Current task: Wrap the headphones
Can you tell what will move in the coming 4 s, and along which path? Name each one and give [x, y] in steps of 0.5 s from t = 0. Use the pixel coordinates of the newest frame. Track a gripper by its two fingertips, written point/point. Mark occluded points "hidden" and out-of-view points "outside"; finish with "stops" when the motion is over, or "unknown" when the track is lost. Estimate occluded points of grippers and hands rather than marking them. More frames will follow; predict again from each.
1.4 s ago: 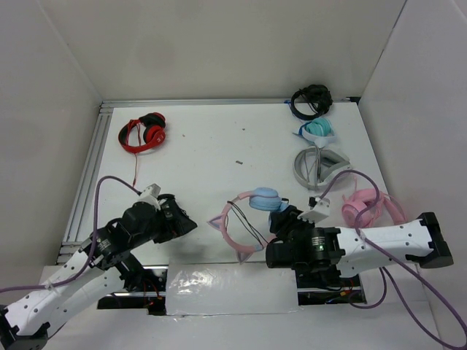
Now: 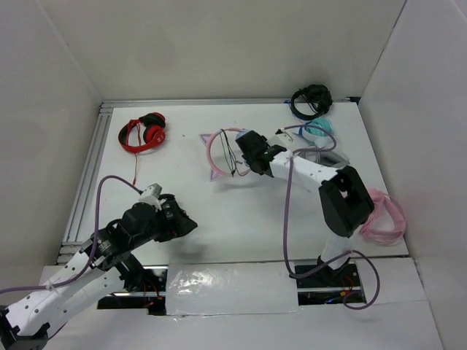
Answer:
pink and blue cat-ear headphones: [231, 152] [228, 137] [234, 129] [261, 121] [269, 118] stops
robot's left gripper: [177, 228]/[196, 224] [177, 225]/[195, 222] [176, 224]/[194, 221] [175, 225]/[194, 222] [175, 225]/[194, 222] [176, 226]/[194, 223] [178, 227]/[196, 226] [182, 207]/[201, 208] [174, 207]/[192, 207]
robot's right gripper: [252, 155]/[261, 164] [245, 142]/[253, 151] [252, 137]/[257, 147] [278, 137]/[279, 148] [282, 133]/[281, 144] [281, 125]/[282, 145] [283, 108]/[290, 131] [277, 147]/[295, 162] [276, 158]/[296, 168]

